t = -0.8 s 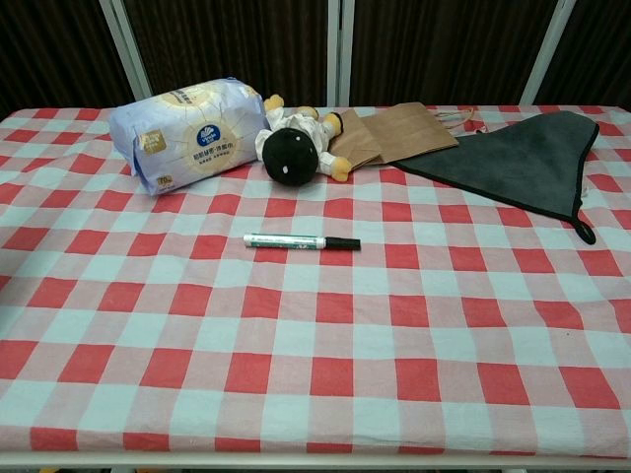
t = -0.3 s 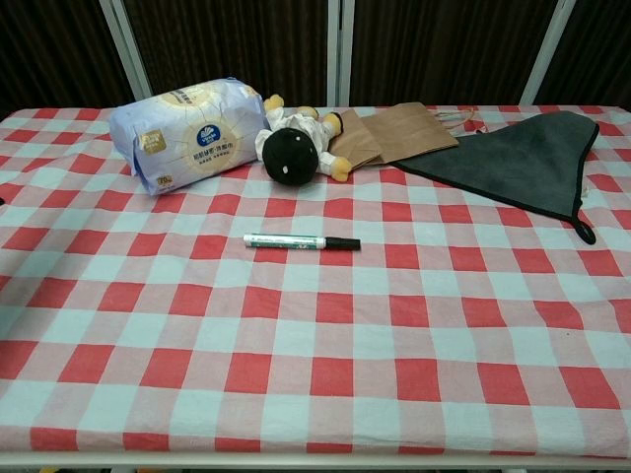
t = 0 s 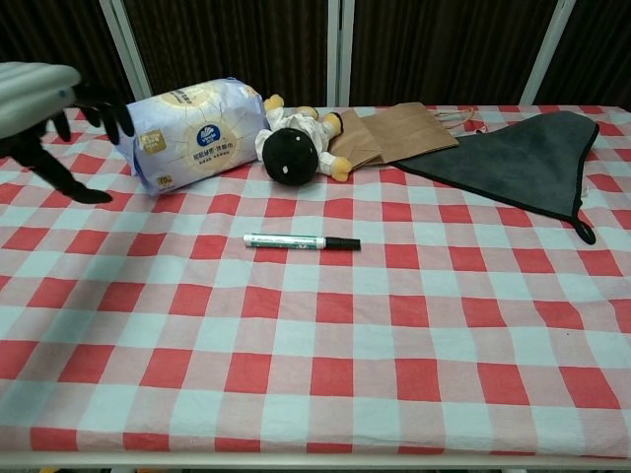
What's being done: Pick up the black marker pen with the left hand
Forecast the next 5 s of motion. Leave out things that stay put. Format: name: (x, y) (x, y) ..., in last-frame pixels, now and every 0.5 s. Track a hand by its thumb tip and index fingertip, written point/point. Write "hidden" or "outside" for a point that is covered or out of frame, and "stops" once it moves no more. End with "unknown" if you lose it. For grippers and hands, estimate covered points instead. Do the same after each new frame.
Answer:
white and green marker pen: (292, 241) (292, 241) (292, 241) (292, 241) (291, 240) (295, 229) (319, 204) (335, 178) (337, 165) (341, 165) (346, 168)
black marker cap: (343, 244) (343, 244) (343, 244) (343, 244) (343, 239) (346, 223) (373, 195) (393, 167) (396, 151) (402, 149) (407, 151)
left robot hand: (109, 198)/(130, 134) (274, 229)/(283, 192) (280, 242)/(289, 210) (277, 253)/(290, 224) (271, 254)/(282, 232) (275, 242)/(282, 225) (299, 218)/(303, 200) (315, 193)/(318, 175) (317, 180)/(320, 162) (322, 181)/(324, 162) (327, 184)/(329, 165)
right robot hand: outside outside outside outside outside outside (556, 159)/(532, 62) (499, 169)/(480, 99) (435, 177)/(421, 137) (421, 171)/(413, 139) (412, 165)/(410, 141)

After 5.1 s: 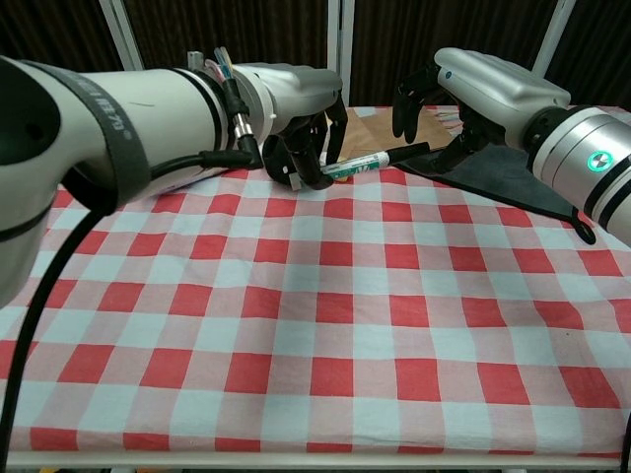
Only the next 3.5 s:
white and green marker pen: (347, 169) (351, 163) (341, 161) (299, 179) (276, 205) (262, 226) (253, 237) (253, 237)
black marker cap: (408, 152) (411, 146) (414, 135) (447, 153) (459, 187) (475, 227) (487, 252) (489, 254)
left robot hand: (327, 184)/(329, 166) (330, 179)/(332, 160) (321, 177)/(324, 158) (278, 196)/(283, 177) (254, 221)/(260, 202) (243, 235)/(257, 208) (215, 211)/(232, 172) (180, 165)/(192, 117)
right robot hand: (410, 164)/(409, 141) (410, 157)/(411, 139) (415, 146)/(424, 133) (446, 163)/(464, 151) (458, 195)/(474, 184) (465, 221)/(464, 185) (499, 216)/(486, 154) (546, 187)/(531, 113)

